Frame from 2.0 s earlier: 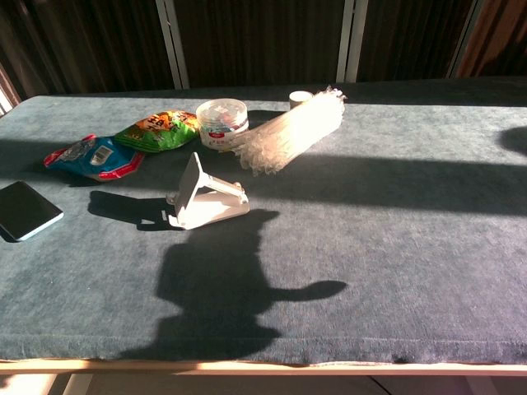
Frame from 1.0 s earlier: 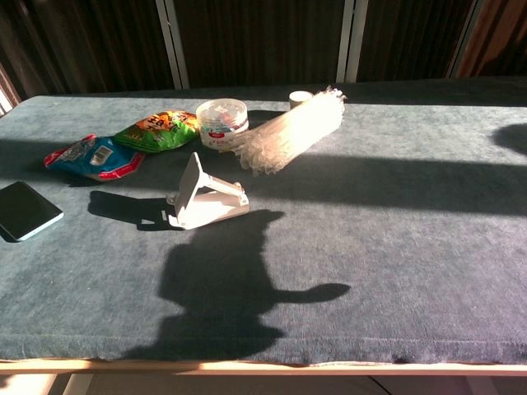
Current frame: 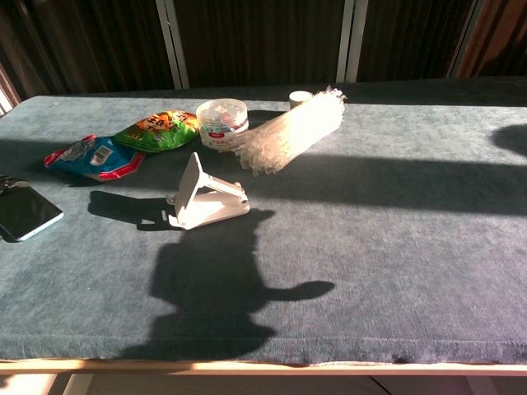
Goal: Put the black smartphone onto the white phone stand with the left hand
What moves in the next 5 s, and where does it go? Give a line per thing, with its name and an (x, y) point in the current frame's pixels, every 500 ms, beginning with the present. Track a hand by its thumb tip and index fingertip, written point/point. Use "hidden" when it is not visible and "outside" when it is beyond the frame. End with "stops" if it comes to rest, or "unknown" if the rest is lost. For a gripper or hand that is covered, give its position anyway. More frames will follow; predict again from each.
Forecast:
black smartphone: (21, 210) (32, 204) (35, 201) (35, 201) (35, 201) (35, 202) (37, 201) (39, 184) (47, 156) (62, 132) (102, 129)
left robot hand: (0, 236)/(29, 184) (35, 224)/(58, 168) (36, 217)/(64, 165) (23, 220)/(57, 172) (32, 220)/(66, 178) (37, 220)/(68, 188) (41, 218)/(70, 186) (44, 199)/(66, 167) (48, 159)/(61, 133) (60, 131)/(71, 102) (104, 128)/(107, 98)

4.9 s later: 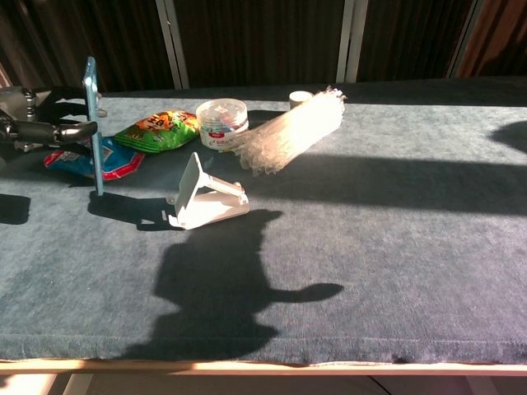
black smartphone: (95, 128) (129, 135) (162, 141) (176, 146) (175, 154) (176, 160) (180, 163) (186, 163) (203, 163) (210, 163) (210, 163)
white phone stand: (205, 197) (205, 197) (205, 197) (205, 197) (206, 197) (207, 193) (209, 191) (215, 192) (219, 195) stops
left robot hand: (96, 127)/(101, 96) (133, 131)/(130, 105) (165, 136)/(159, 112) (180, 142)/(174, 117) (180, 148)/(175, 124) (180, 156)/(175, 132) (184, 160)/(179, 135) (189, 161)/(184, 135) (196, 159)/(181, 124) (180, 150)/(166, 105) outside

